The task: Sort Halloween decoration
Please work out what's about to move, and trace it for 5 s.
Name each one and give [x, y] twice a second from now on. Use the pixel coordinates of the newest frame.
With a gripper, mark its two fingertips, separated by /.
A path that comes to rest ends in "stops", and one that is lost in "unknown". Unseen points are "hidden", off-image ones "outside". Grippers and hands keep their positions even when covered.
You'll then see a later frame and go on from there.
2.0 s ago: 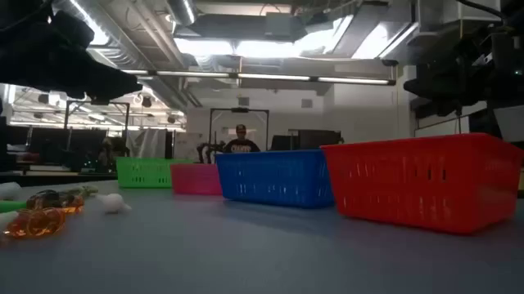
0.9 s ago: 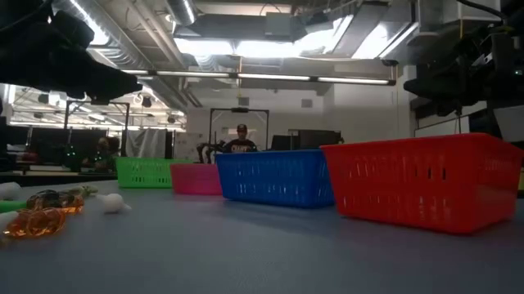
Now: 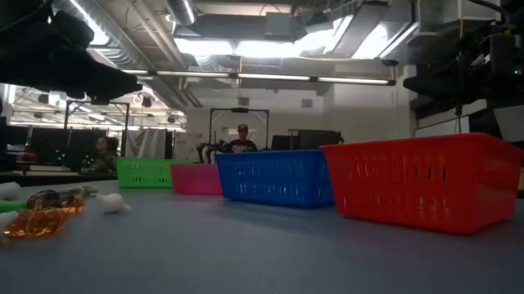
robot's right gripper: [407, 81]/[407, 81] [407, 79]/[404, 84] [408, 59]/[406, 72] [402, 106]/[400, 112] [411, 158]/[407, 160] [409, 188]/[406, 186] [411, 199]/[408, 196] [411, 199]/[409, 198] [412, 200]/[410, 199] [390, 178]/[389, 179] [398, 103]/[395, 111]

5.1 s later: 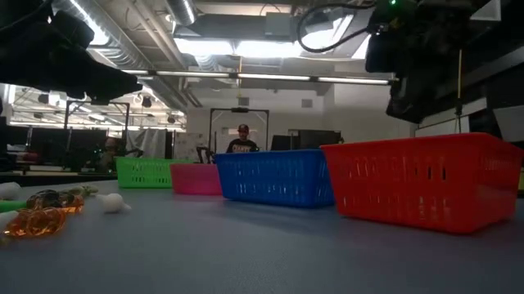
robot's left gripper: [143, 86]/[135, 80] [143, 86]/[135, 80] [142, 87]/[135, 79] [142, 88]/[135, 78] [142, 87]/[136, 77] [127, 104]/[121, 93] [73, 142]/[65, 130] [23, 174]/[14, 166] [9, 182]/[0, 178] [0, 193]/outside [2, 196]/outside
robot's right gripper: [411, 96]/[408, 106] outside outside outside outside outside outside outside outside outside outside

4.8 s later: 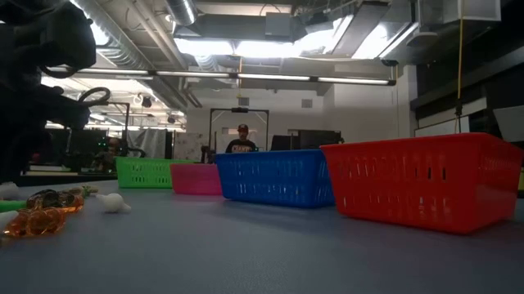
white ghost figurine: [11, 189] [12, 189] [13, 189] [14, 189] [15, 189] [37, 176] [83, 159] [121, 152] hidden hidden hidden
robot's left gripper: [2, 196]/outside [1, 196]/outside [0, 196]/outside outside outside [25, 181]/[23, 180] [77, 163]/[76, 163] [122, 149]/[123, 149] [143, 138]/[145, 139] [141, 141]/[142, 142] [139, 144]/[142, 146]

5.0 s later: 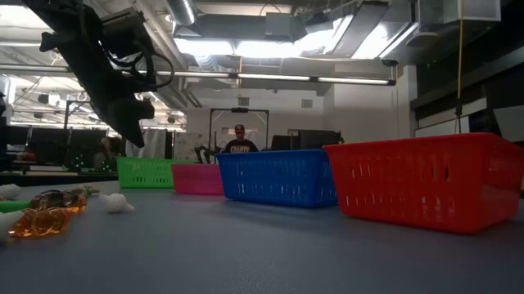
robot's left gripper: [139, 144]/[142, 146] [136, 143]/[143, 147] [149, 137]/[158, 139] [152, 135]/[160, 138] [157, 139]/[164, 140] stops
robot's right gripper: outside outside [413, 109]/[406, 112] [365, 134]/[365, 132] [345, 147]/[347, 147] [340, 182]/[342, 181] [346, 187]/[349, 183] [352, 191]/[354, 187] [352, 191]/[353, 189] [352, 191]/[353, 189] [359, 168]/[360, 168]

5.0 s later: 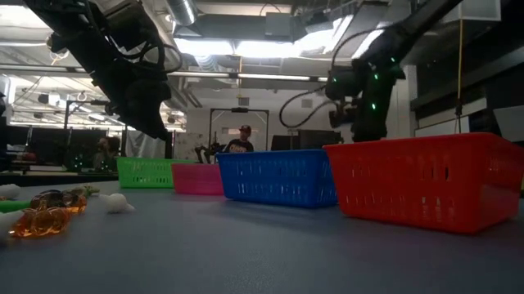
robot's left gripper: [158, 138]/[166, 138] [158, 138]/[166, 138] [158, 138]/[166, 138] [158, 138]/[166, 138] [158, 138]/[166, 138] [158, 138]/[166, 138] [160, 137]/[168, 137] [196, 111]/[202, 103] [211, 49]/[205, 29] [129, 38]/[98, 5] [56, 67]/outside
robot's right gripper: [359, 168]/[360, 168] [379, 100]/[379, 108] [480, 84]/[471, 95] outside outside outside outside outside outside outside/[491, 91] [448, 98]/[428, 94]

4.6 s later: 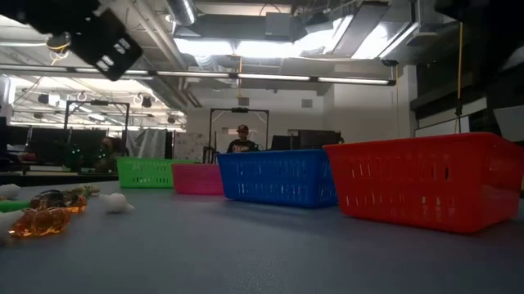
small translucent orange pumpkin: hidden hidden hidden hidden hidden hidden [4, 199] [87, 142] [169, 84] [251, 27] hidden
robot's left gripper: [109, 39]/[72, 3] [40, 84]/outside [13, 169]/outside [14, 210]/outside [14, 213]/outside [6, 214]/outside outside [62, 169]/[39, 168] [200, 76]/[195, 70] [261, 31]/[260, 23] [321, 23]/[324, 16]
robot's right gripper: [512, 91]/[475, 88] [438, 101]/[420, 96] [410, 107]/[400, 103] [411, 107]/[400, 103] [411, 107]/[400, 103] [411, 107]/[400, 103] [411, 107]/[400, 103] [412, 107]/[400, 103] [404, 110]/[391, 104] [381, 119]/[372, 113] [388, 80]/[380, 77]

